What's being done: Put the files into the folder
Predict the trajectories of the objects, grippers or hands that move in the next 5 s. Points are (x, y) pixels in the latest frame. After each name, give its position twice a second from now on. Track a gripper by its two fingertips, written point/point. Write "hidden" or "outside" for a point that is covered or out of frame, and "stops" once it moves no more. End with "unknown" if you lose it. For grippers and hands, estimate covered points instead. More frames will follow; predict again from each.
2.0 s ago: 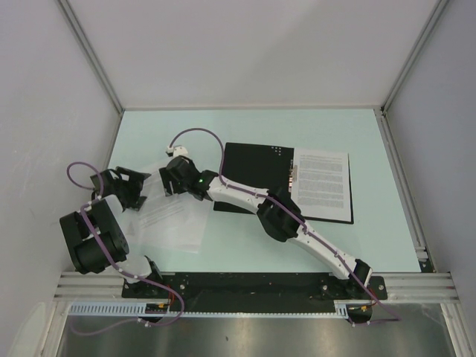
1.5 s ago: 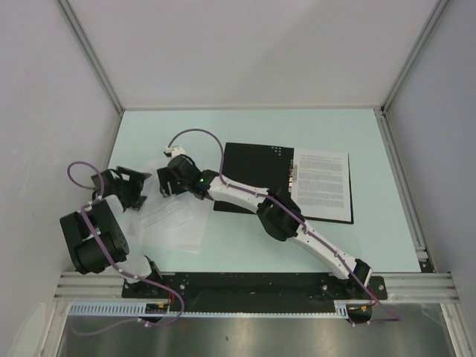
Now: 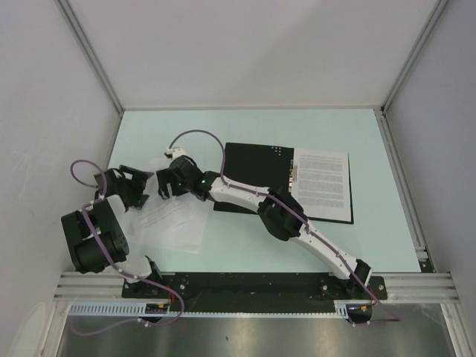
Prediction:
mostly blank paper sheet: (168, 222) (168, 222) (164, 224) (159, 225) stops
robot's left gripper: (148, 195)/(152, 174) (149, 195)/(154, 174) (151, 194)/(156, 173) (153, 193)/(158, 173) (158, 191)/(163, 171) (160, 193)/(170, 174) (154, 194)/(165, 175) (161, 193)/(169, 173) (163, 193)/(170, 173) stops
robot's right gripper: (161, 194)/(179, 187) (157, 197)/(171, 190) (160, 202)/(173, 196) (163, 199)/(178, 196) (169, 190)/(188, 187) (171, 192)/(192, 188) (172, 198)/(192, 196) (169, 207)/(189, 208) (168, 200)/(187, 203) (165, 197)/(184, 198) (168, 192)/(189, 192)

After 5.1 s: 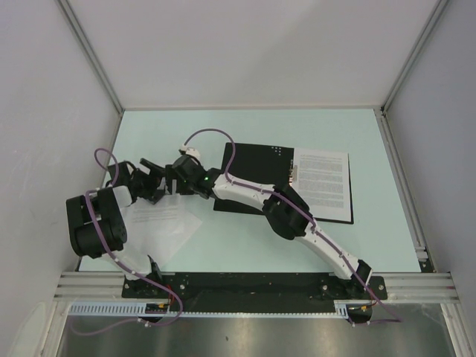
fully printed paper sheet: (156, 199) (158, 198) (156, 198) (161, 197) (162, 197) (198, 191) (256, 181) (291, 182) (319, 187) (320, 184) (320, 182)
robot's left gripper: (167, 192)/(174, 173) (168, 192)/(173, 172) (172, 193)/(177, 173) (183, 197)/(186, 177) (183, 199)/(186, 178) (173, 191)/(181, 173) (200, 157)/(217, 151) (249, 164)/(266, 160) (249, 173)/(265, 168) stops
robot's right gripper: (168, 191)/(189, 190) (163, 191)/(184, 188) (162, 195)/(180, 193) (169, 195)/(185, 197) (181, 197)/(185, 198) (186, 194)/(186, 194) (261, 168)/(261, 168) (331, 185)/(331, 185) (343, 185)/(343, 185) (342, 179)/(342, 179) (338, 175)/(338, 175)

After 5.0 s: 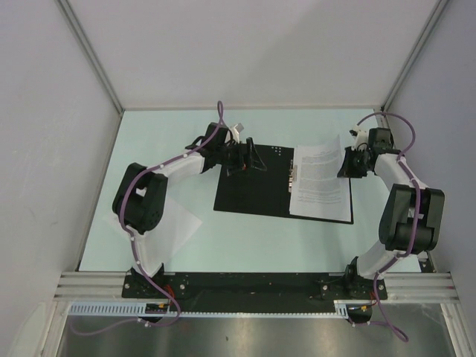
robot's left gripper: (249, 174)/(265, 168) (250, 174)/(265, 168) (250, 174)/(266, 168) (250, 174)/(266, 169) (250, 174)/(266, 169) (213, 172)/(232, 166) (142, 205)/(156, 185) (143, 213)/(149, 190) (143, 210)/(149, 188) (146, 206)/(151, 184) (149, 205)/(154, 183)
robot's right gripper: (338, 175)/(338, 175) (332, 176)/(339, 176) (339, 176)/(341, 176) (338, 175)/(338, 175) (331, 177)/(340, 177) (346, 166)/(372, 171) (204, 181)/(226, 171) (177, 215)/(195, 202) (177, 218)/(194, 205) (165, 225)/(181, 214) (160, 222)/(177, 213)

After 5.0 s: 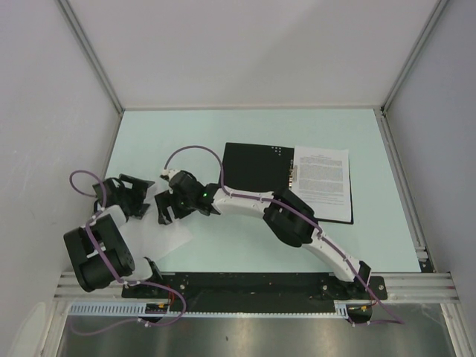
robot's left gripper: (148, 205)/(153, 183) (156, 200)/(159, 180) (158, 201)/(161, 181) (156, 207)/(164, 187) (157, 208)/(164, 187) (159, 207)/(165, 186) (161, 206)/(166, 185) (162, 206)/(167, 185) (144, 203)/(153, 182) (148, 206)/(154, 184) (157, 208)/(161, 186)
robot's right gripper: (161, 222)/(178, 213) (154, 219)/(169, 212) (170, 214)/(170, 214) (178, 215)/(178, 215) (182, 212)/(184, 211) (165, 213)/(176, 211) (164, 214)/(175, 213) (164, 214)/(175, 213) (170, 205)/(186, 203) (163, 202)/(179, 201) (166, 210)/(180, 212)

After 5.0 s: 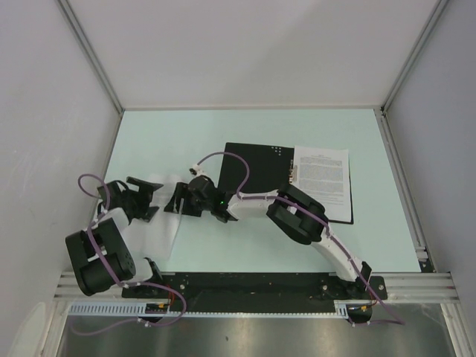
mostly blank paper sheet: (152, 216) (154, 218) (159, 219) (163, 219) (217, 195) (280, 189) (306, 188) (325, 187) (322, 185) stops
robot's left gripper: (157, 208)/(161, 186) (161, 210)/(164, 188) (163, 211)/(166, 189) (166, 212)/(170, 191) (181, 166)/(198, 156) (241, 165)/(258, 159) (243, 174)/(258, 167) stops
robot's right gripper: (166, 210)/(180, 212) (172, 214)/(179, 215) (179, 215)/(186, 216) (182, 212)/(182, 212) (222, 188)/(222, 188) (312, 182)/(312, 182) (345, 179)/(345, 179) (342, 175)/(342, 175) (341, 178)/(341, 178) (342, 175)/(342, 175) (335, 173)/(338, 173)

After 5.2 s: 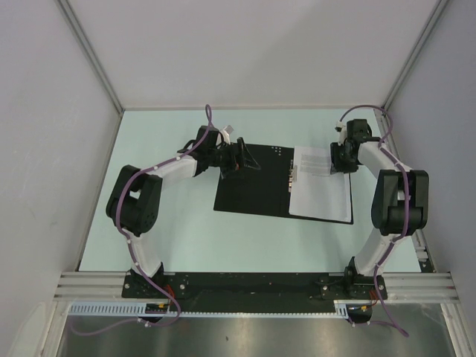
robot's right gripper: (332, 172)/(340, 172) (344, 166)/(370, 166) (298, 154)/(310, 156) (283, 149)/(293, 149) (286, 154)/(295, 154) (287, 157)/(295, 158) (290, 158)/(293, 158) (292, 157)/(292, 157) (292, 156)/(296, 156) (291, 162)/(300, 163) (291, 160)/(293, 160)

